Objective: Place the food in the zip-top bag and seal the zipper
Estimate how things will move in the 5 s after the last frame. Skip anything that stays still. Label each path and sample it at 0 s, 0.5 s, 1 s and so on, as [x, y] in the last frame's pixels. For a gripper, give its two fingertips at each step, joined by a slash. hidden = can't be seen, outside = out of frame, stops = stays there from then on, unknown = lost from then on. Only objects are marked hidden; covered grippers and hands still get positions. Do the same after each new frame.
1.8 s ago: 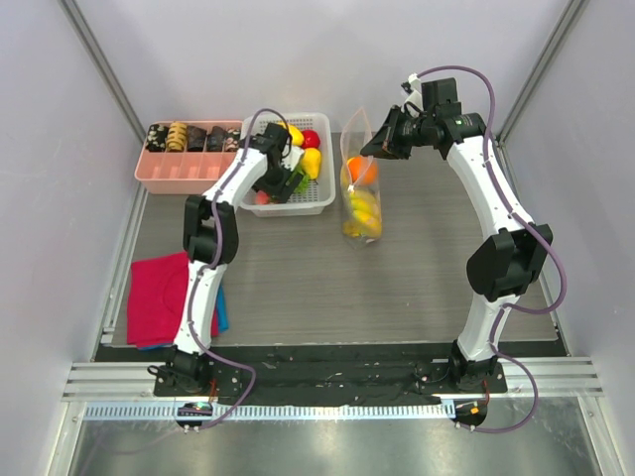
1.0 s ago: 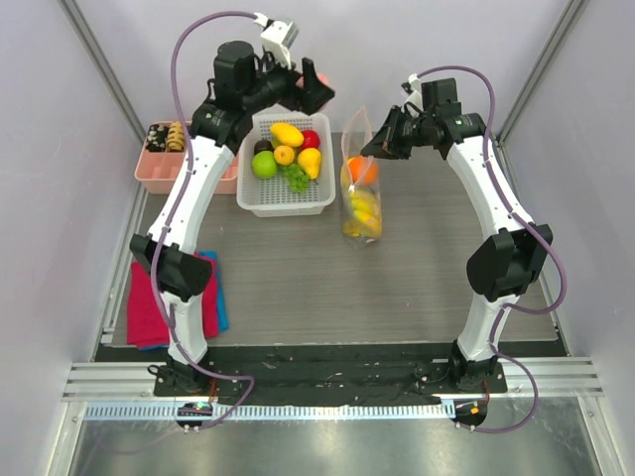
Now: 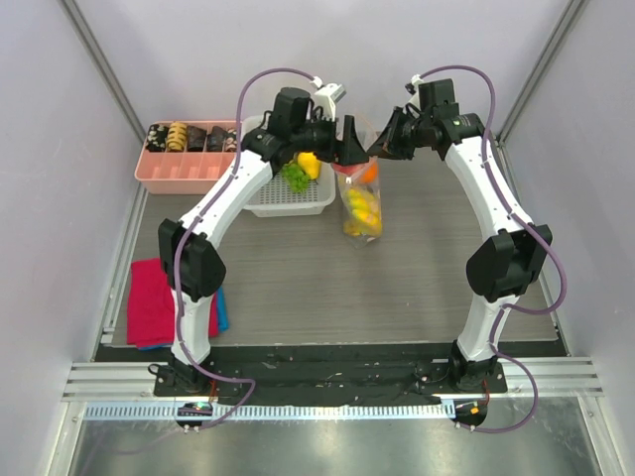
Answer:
pink peach: [349, 160] [360, 156] [352, 153] [354, 156] [355, 159] [356, 160] [357, 162] [357, 170] [357, 185] [357, 190] [359, 191]
robot's left gripper: [349, 153]/[369, 159] [350, 138]/[375, 150] [323, 137]/[345, 140] [324, 145]/[334, 143] [336, 148]/[343, 145] [331, 149]/[339, 147] [334, 151]/[341, 149] [333, 153]/[333, 153] [339, 147]/[339, 147] [325, 147]/[325, 147] [333, 151]/[333, 151]
robot's right gripper: [370, 153]/[370, 154] [368, 154]/[368, 154] [368, 152]/[368, 152] [368, 152]/[368, 153] [368, 153]/[368, 153] [369, 154]/[369, 154] [369, 154]/[369, 154] [381, 152]/[382, 152] [381, 154]/[381, 154] [380, 156]/[381, 156] [378, 160]/[391, 162]

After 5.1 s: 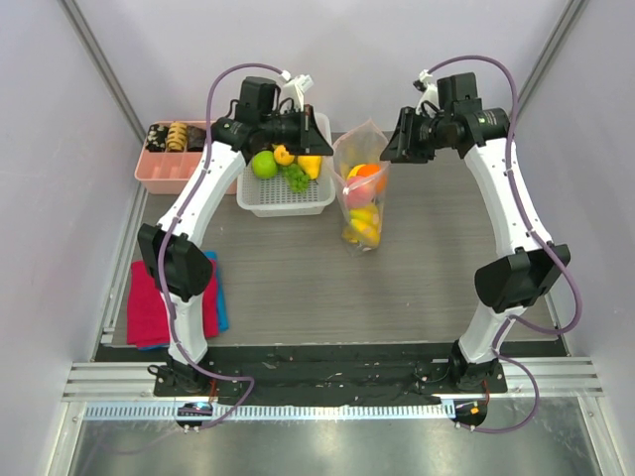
clear zip-top bag: [360, 182] [366, 179] [366, 188] [366, 183] [373, 178] stops
pink peach: [359, 191] [364, 190] [369, 192] [365, 187] [371, 193] stops
small yellow-orange fruit: [284, 155] [284, 155] [284, 155] [284, 155] [284, 155] [284, 155] [286, 155] [287, 153] [307, 112] [357, 112] [377, 139]
bright orange: [371, 178] [376, 176] [380, 176] stops
robot's left gripper: [333, 151]/[333, 151] [330, 146]/[330, 146] [300, 157]/[317, 155] [301, 140]/[319, 140] [292, 118]/[308, 119] [260, 143]/[284, 151] [272, 152]/[295, 162] [277, 157]/[291, 163] [285, 118]/[300, 124] [360, 117]/[372, 127] [371, 141]/[383, 150]
robot's right gripper: [383, 158]/[392, 160] [396, 154]/[396, 154] [396, 163]/[396, 163] [393, 159]/[393, 159] [395, 159]/[395, 159] [395, 159]/[395, 159] [395, 159]/[395, 159] [395, 159]/[395, 159] [395, 159]/[395, 159] [390, 159]/[390, 160] [389, 159]/[390, 159]

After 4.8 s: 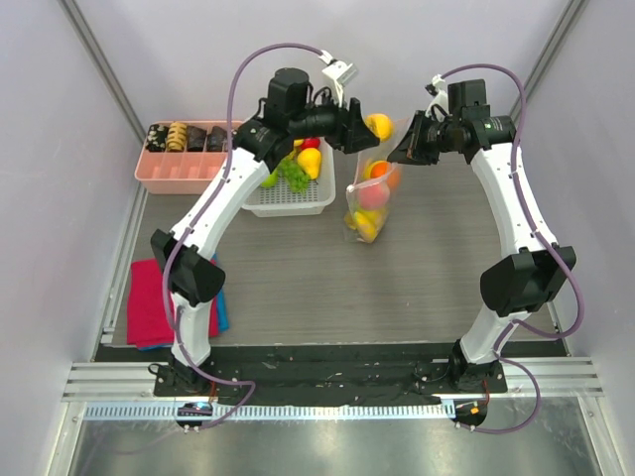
clear zip-top bag: [375, 179] [372, 182] [370, 183] [369, 187] [369, 192] [371, 198] [371, 205] [371, 208] [370, 210] [370, 211] [367, 215]
pink peach: [373, 194] [373, 196] [371, 199] [366, 203] [365, 207] [367, 210] [367, 213] [369, 215] [370, 217] stops
small yellow-orange fruit: [378, 127] [375, 156] [371, 170] [366, 173] [367, 177] [378, 181] [391, 186] hidden hidden hidden hidden
bright orange: [385, 176] [384, 178] [382, 181] [381, 185] [381, 190] [386, 195] [392, 200] [395, 203] [395, 204] [396, 206] [391, 209]
yellow banana bunch: [365, 221] [365, 223] [365, 225] [364, 229] [362, 233] [357, 233] [352, 231] stops
robot's left gripper: [368, 132]/[380, 141] [362, 147]/[386, 162] [313, 174]/[333, 191] [336, 212]/[348, 233] [349, 200]/[356, 210] [354, 205]/[354, 205] [354, 206]/[354, 207] [356, 209]/[357, 209] [358, 211]/[358, 211] [357, 211]/[357, 212] [352, 212]/[353, 213]
robot's right gripper: [389, 160]/[390, 160] [389, 163]/[390, 163] [387, 172]/[387, 172] [383, 171]/[384, 171] [386, 174]/[386, 174] [390, 163]/[404, 172] [360, 175]/[370, 151] [348, 200]/[348, 182] [345, 211]/[344, 191] [342, 209]/[341, 198] [341, 201]/[341, 200]

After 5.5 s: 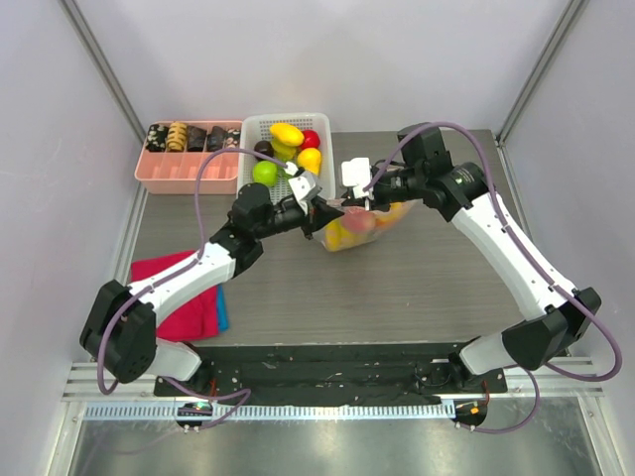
clear zip-top bag: [362, 220] [363, 219] [364, 218] [362, 217] [356, 212] [356, 211] [354, 210] [357, 211] [362, 209] [390, 187] [413, 139]
pink peach: [358, 220] [358, 216] [362, 214] [359, 212] [349, 208] [345, 209] [342, 207] [346, 208] [357, 204] [385, 173] [405, 125]
small yellow-orange fruit: [391, 208] [389, 208] [396, 204] [400, 201] [392, 199] [387, 201] [385, 201] [389, 201] [398, 201] [426, 173] [444, 133]
bright orange: [382, 213] [383, 215] [386, 214] [385, 213] [374, 211] [370, 212] [368, 211] [371, 214] [381, 214] [407, 190] [425, 145]
yellow banana bunch: [341, 233] [341, 233] [344, 233] [343, 231] [337, 228] [333, 227] [331, 226] [333, 225] [342, 223] [369, 204] [390, 151]
robot's left gripper: [342, 209]/[342, 209] [334, 205]/[337, 210] [338, 184]/[347, 206] [348, 197]/[348, 198] [331, 191]/[331, 192] [327, 191]/[328, 192] [327, 192]/[327, 192] [333, 194]/[333, 194] [338, 191]/[339, 193] [317, 151]/[336, 177] [299, 145]/[320, 167]
robot's right gripper: [344, 199]/[344, 198] [355, 196]/[355, 194] [358, 195]/[358, 193] [358, 197]/[358, 195] [383, 188]/[383, 186] [419, 193]/[419, 192] [424, 206]/[430, 183] [371, 206]/[377, 179] [373, 195]/[373, 195] [412, 159]/[413, 159] [428, 102]/[428, 101]

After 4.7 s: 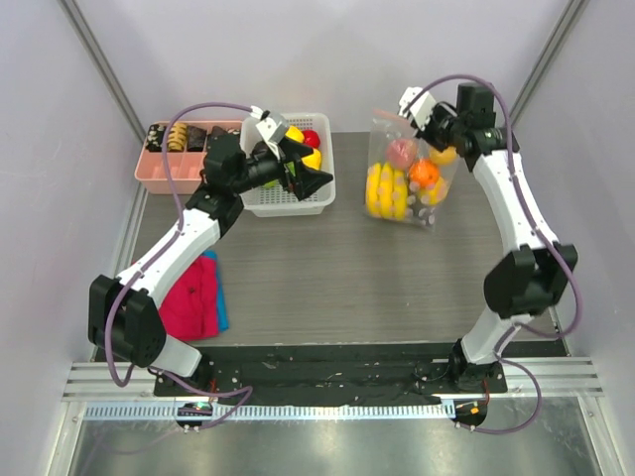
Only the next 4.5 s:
clear zip-top bag: [410, 172] [416, 114] [405, 133] [409, 135] [424, 142] [441, 103] [440, 154] [438, 177] stops
pink peach: [402, 153] [407, 105] [403, 115] [416, 114] [435, 124] [445, 96] [448, 168] [449, 199] stops
small yellow-orange fruit: [443, 153] [445, 118] [430, 135] [417, 139] [414, 126] [419, 90] [419, 165] [416, 199] stops
bright orange: [424, 174] [426, 123] [410, 143] [406, 144] [419, 145] hidden [438, 188] stops
yellow banana bunch: [386, 190] [394, 121] [379, 139] [394, 135] [430, 160] hidden [460, 170] stops
robot's left gripper: [312, 150]/[331, 174] [299, 146]/[320, 168] [301, 150]/[321, 170] [302, 150]/[323, 169] [304, 152]/[323, 169] [307, 148]/[326, 163] [306, 150]/[326, 164] [307, 155]/[327, 168] [287, 165]/[310, 173] [238, 199]/[268, 201]
robot's right gripper: [423, 130]/[423, 130] [424, 99]/[425, 99] [424, 102]/[424, 102] [430, 129]/[430, 130] [451, 129]/[451, 129] [451, 71]/[451, 71] [445, 186]/[445, 186] [441, 200]/[441, 204] [448, 187]/[458, 218] [431, 202]/[462, 217]

